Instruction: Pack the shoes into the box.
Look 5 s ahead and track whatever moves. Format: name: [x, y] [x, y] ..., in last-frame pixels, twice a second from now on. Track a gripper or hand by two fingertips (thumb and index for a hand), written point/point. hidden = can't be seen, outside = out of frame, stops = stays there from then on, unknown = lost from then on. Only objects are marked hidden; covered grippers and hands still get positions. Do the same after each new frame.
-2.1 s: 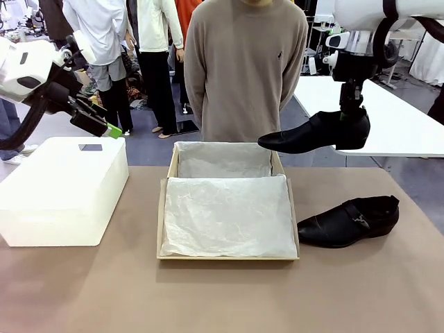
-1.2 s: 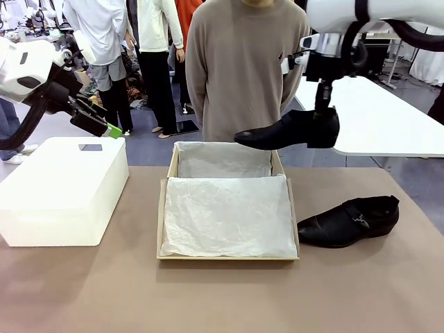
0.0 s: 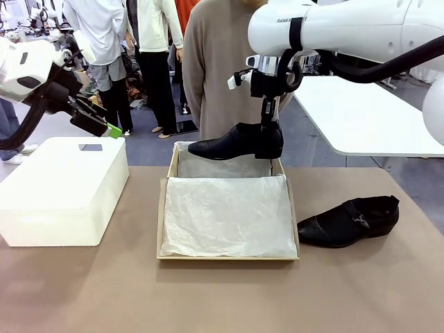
black leather shoe: [241, 142] [241, 145] [239, 148] [234, 152] [229, 162] [228, 166] [230, 173] [232, 180] stops
robot's right gripper: [266, 135]/[266, 135] [265, 138]/[265, 138] [264, 141]/[264, 141] [258, 145]/[258, 146] [252, 155]/[252, 156] [251, 160]/[251, 161] [253, 162]/[253, 163] [254, 155]/[253, 161] [255, 141]/[254, 152] [256, 141]/[255, 152] [275, 119]/[273, 129]

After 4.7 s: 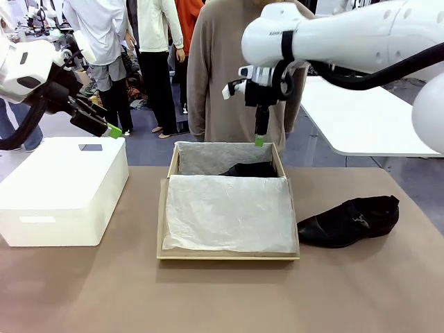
black leather shoe: [232, 180] [232, 180] [232, 180] [232, 180] [231, 173] [226, 162] [226, 166] [226, 168] [225, 169] stops
hand on the left: outside [202, 154]/[198, 162] [231, 157]/[224, 168] [243, 164]/[237, 176] [240, 154]/[236, 167] [232, 140]/[230, 164] [225, 154]/[227, 170] [221, 163]/[225, 174] [218, 164]/[222, 174] [212, 145]/[210, 155] [195, 139]/[186, 150]
hand on the right: outside [289, 167]/[293, 173] [266, 158]/[269, 165] [256, 164]/[258, 173] [252, 167]/[256, 178] [244, 159]/[246, 175] [239, 165]/[244, 175] [236, 170]/[242, 176] [235, 173]/[243, 177] [242, 150]/[247, 155] [255, 137]/[259, 141]
robot's right gripper: [259, 136]/[258, 147] [289, 112]/[288, 123] [324, 110]/[332, 124] [334, 123]/[345, 137] [334, 121]/[344, 136] [335, 121]/[345, 136] [360, 137]/[372, 154] [371, 157]/[382, 175] [372, 162]/[383, 180] [372, 162]/[383, 180] [373, 166]/[383, 185]

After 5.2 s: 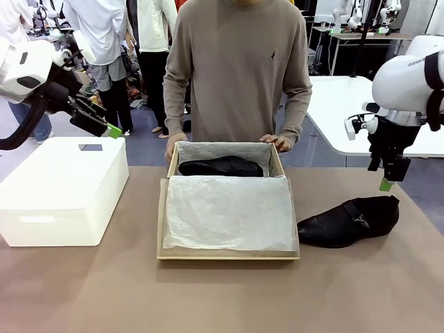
black leather shoe with buckle: [351, 222] [351, 222] [351, 222] [351, 222] [351, 222] [351, 222] [351, 221] [350, 218] [351, 208] [354, 195] [357, 175]
hand on the left: [185, 144]/[174, 155] [189, 132]/[178, 138] [189, 142]/[181, 144] [213, 147]/[197, 167] [217, 171]/[207, 175] [215, 170]/[207, 173] [214, 161]/[207, 165] [209, 109]/[207, 114] [203, 87]/[205, 101] [220, 92]/[220, 99] [193, 136]/[190, 143]
hand on the right: [261, 139]/[266, 142] [261, 142]/[266, 144] [267, 152]/[271, 155] [239, 162]/[245, 170] [236, 172]/[245, 178] [235, 172]/[245, 177] [240, 164]/[249, 169] [255, 123]/[257, 130] [273, 122]/[275, 128] [279, 154]/[282, 162] [277, 152]/[279, 158]
robot's right gripper: [373, 171]/[382, 189] [371, 181]/[379, 199] [368, 187]/[377, 205] [364, 190]/[375, 208] [360, 195]/[370, 213] [357, 197]/[368, 214] [360, 205]/[366, 214] [365, 209]/[366, 210] [369, 200]/[370, 201] [375, 188]/[376, 188] [383, 171]/[383, 172]

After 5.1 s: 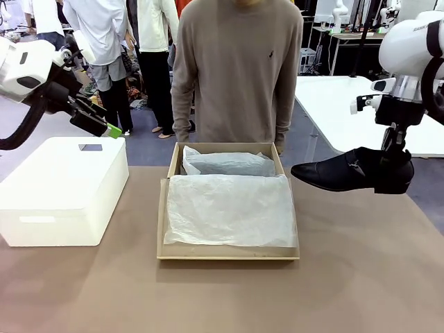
black leather shoe with buckle: [357, 171] [356, 170] [355, 167] [345, 146] [321, 139] [323, 141] [320, 140] [304, 134] [289, 134] [289, 134] [283, 132]
robot's right gripper: [382, 170]/[382, 171] [380, 169]/[380, 170] [380, 169]/[380, 170] [373, 150]/[372, 150] [342, 143]/[341, 144] [346, 147]/[344, 147] [343, 146]/[342, 146] [319, 141]/[317, 141] [304, 143]/[303, 143] [306, 144]/[304, 144] [291, 141]/[289, 140]

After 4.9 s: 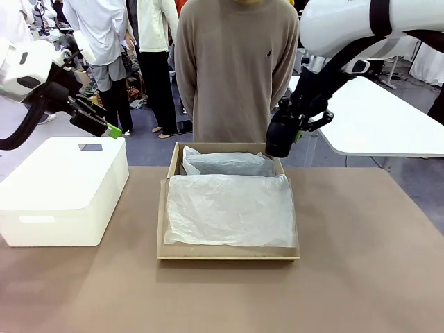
black leather shoe with buckle: [284, 131] [278, 134] [273, 138] [265, 140] [253, 142] [241, 143] [231, 144] [231, 145] [228, 151] [228, 156] [226, 163]
robot's right gripper: [295, 141]/[294, 140] [272, 147]/[270, 146] [268, 148]/[266, 147] [268, 149]/[266, 148] [244, 150]/[243, 149] [225, 152]/[225, 150] [214, 149]/[214, 148] [214, 150]/[214, 149] [211, 156]/[211, 155] [209, 160]/[209, 159] [206, 168]/[206, 167]

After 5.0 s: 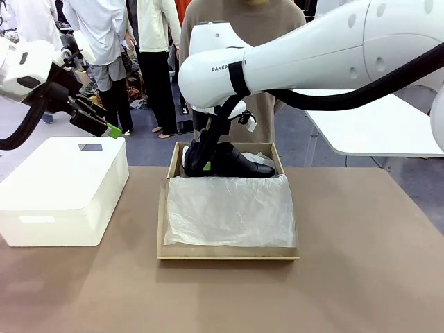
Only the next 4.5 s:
black leather shoe with buckle: [226, 163] [229, 165] [229, 165] [228, 166] [227, 169] [227, 174] [227, 180] stops
white tissue paper sheet: [230, 211] [230, 211] [230, 211] [230, 211] [230, 208] [229, 202] [228, 195] stops
robot's right gripper: [206, 168]/[206, 167] [210, 169]/[210, 168] [208, 170]/[208, 169] [208, 172]/[208, 171] [205, 174]/[205, 169] [203, 162]/[203, 149] [203, 162]/[204, 145] [201, 160]/[199, 143] [236, 150]/[212, 139] [276, 144]/[239, 144]

